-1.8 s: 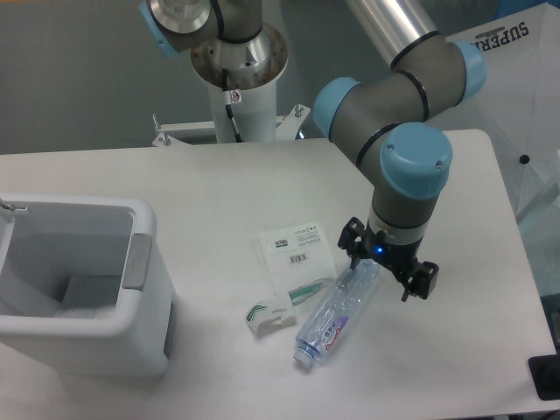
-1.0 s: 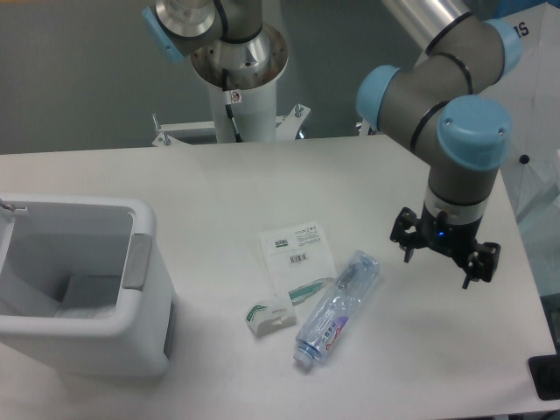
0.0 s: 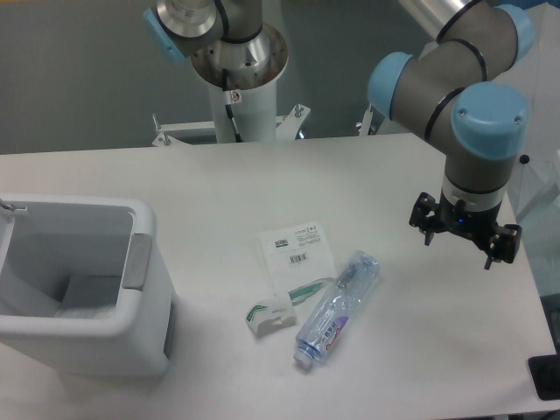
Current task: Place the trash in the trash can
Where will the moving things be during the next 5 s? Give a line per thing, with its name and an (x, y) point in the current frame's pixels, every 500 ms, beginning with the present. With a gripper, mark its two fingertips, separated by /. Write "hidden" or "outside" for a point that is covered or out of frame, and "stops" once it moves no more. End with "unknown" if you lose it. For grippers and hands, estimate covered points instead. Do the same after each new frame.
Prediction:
gripper: (487, 264)/(433, 242) (447, 252)/(396, 230) (375, 275)/(324, 259) (338, 309)/(292, 287) (320, 337)/(276, 313) (326, 376)/(281, 350) (332, 372)/(289, 347) (321, 366)/(285, 342) (309, 356)/(295, 347) (304, 353)/(299, 350) (308, 352)/(301, 349)

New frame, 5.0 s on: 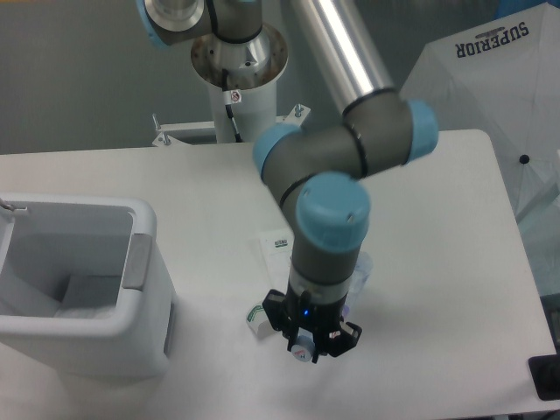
clear plastic bottle: (333, 303) (311, 304) (236, 268) (162, 242) (87, 217) (51, 241) (46, 251) (77, 277) (103, 301) (107, 312) (107, 312)
gripper: (308, 352)/(301, 349) (295, 347)/(286, 342) (215, 308)/(204, 302) (110, 246)/(99, 236) (39, 212)/(30, 202) outside outside (25, 275)/(14, 260) (52, 269)/(8, 211) (114, 265)/(54, 199) (269, 287)/(203, 233)

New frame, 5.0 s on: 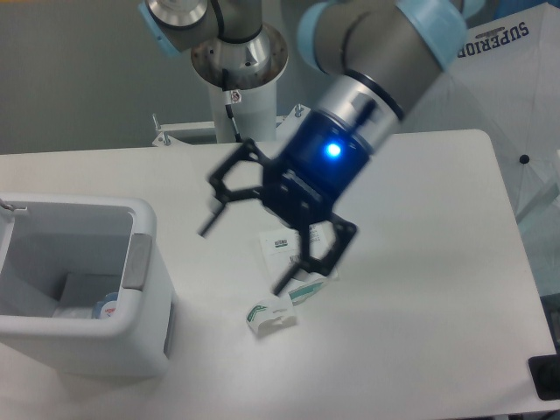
white and green plastic wrapper: (293, 273) (293, 273) (293, 273) (293, 273) (293, 273) (293, 273) (267, 275) (266, 275) (293, 297) (279, 303) (239, 282)
gripper: (269, 287)/(203, 233) (348, 332)/(285, 300) (329, 339)/(277, 313) (298, 352)/(253, 324) (285, 335)/(248, 309) (283, 323)/(262, 307) (273, 312)/(272, 312) (277, 308)/(277, 308) (290, 309)/(290, 309) (290, 300)/(290, 300) (255, 277)/(255, 277)

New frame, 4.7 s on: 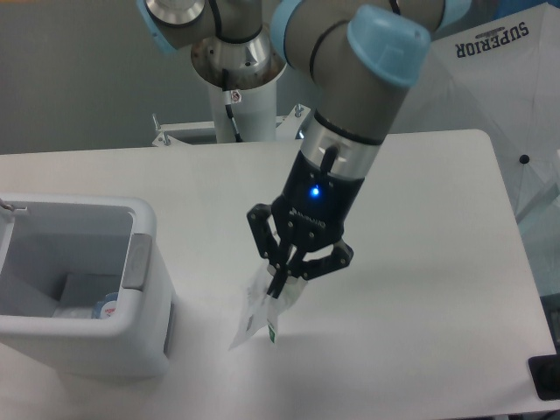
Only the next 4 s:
white and green plastic wrapper: (267, 302) (216, 266) (163, 231) (88, 213) (64, 239) (74, 268) (83, 297) stops
gripper: (276, 294)/(276, 294) (231, 262)/(231, 262) (176, 195)/(176, 195) (82, 176)/(82, 176) (51, 216)/(51, 216) (74, 243)/(35, 205) (131, 257)/(72, 211) (283, 275)/(221, 247) (393, 273)/(338, 251)

